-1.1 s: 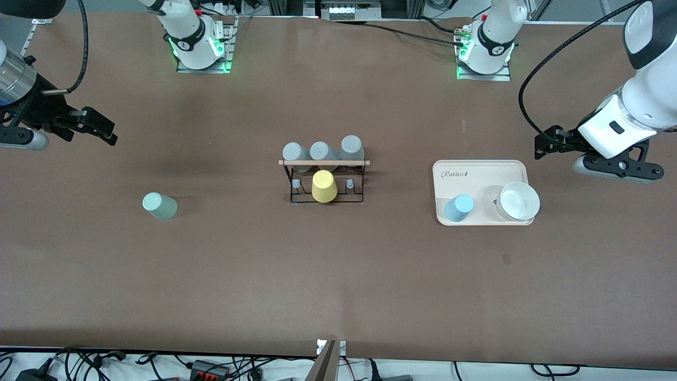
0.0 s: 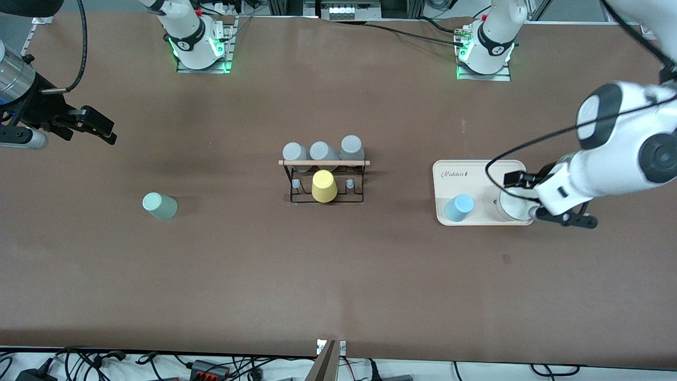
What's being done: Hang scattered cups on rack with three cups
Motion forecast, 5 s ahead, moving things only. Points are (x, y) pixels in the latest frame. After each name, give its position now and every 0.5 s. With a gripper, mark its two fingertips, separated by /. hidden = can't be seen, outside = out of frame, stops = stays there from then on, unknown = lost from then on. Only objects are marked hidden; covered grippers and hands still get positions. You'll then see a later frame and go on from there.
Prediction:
light blue cup: (459, 207) (459, 207) (459, 207) (455, 209) (416, 209) (366, 190) (357, 185) (350, 187) stops
pale green cup: (160, 205) (160, 205) (160, 205) (160, 205) (160, 205) (160, 205) (160, 205) (161, 205) (186, 200) (223, 192) (272, 187)
robot's left gripper: (506, 185)/(540, 191) (456, 203)/(485, 210) (450, 204)/(478, 210) (453, 207)/(472, 211) (406, 207)/(426, 210) (355, 183)/(377, 182) (344, 175)/(365, 174) (345, 183)/(369, 182) (429, 222)/(462, 217) (478, 198)/(514, 194) (489, 180)/(526, 177)
robot's right gripper: (72, 137)/(112, 141) (72, 137)/(112, 141) (72, 137)/(112, 141) (82, 143)/(120, 147) (114, 193)/(145, 196) (129, 207)/(157, 208) (136, 205)/(163, 206) (144, 206)/(163, 206) (152, 204)/(172, 203) (208, 186)/(230, 187) (260, 176)/(282, 180)

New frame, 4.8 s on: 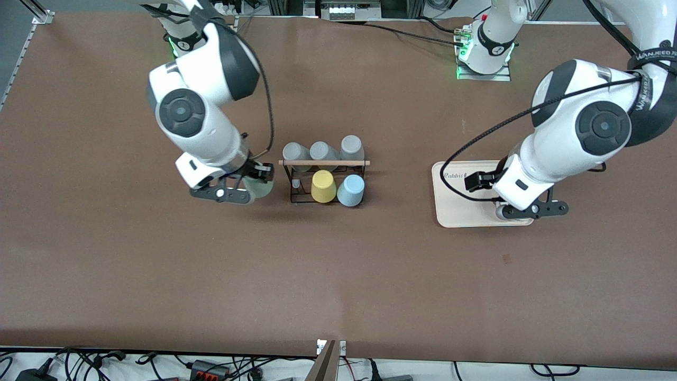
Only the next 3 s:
pale green cup: (258, 184) (287, 190) (291, 191) (296, 193) stops
robot's left gripper: (471, 188)/(507, 185) (534, 161)/(574, 155) (512, 155)/(551, 151) (516, 154)/(556, 149) (515, 151)/(554, 147) (511, 149)/(550, 146) (509, 149)/(549, 145)
robot's right gripper: (242, 177)/(265, 180) (273, 181)/(294, 186) (283, 185)/(304, 190) (284, 189)/(303, 194) (260, 196)/(293, 197) (145, 188)/(185, 195) (69, 177)/(111, 181)

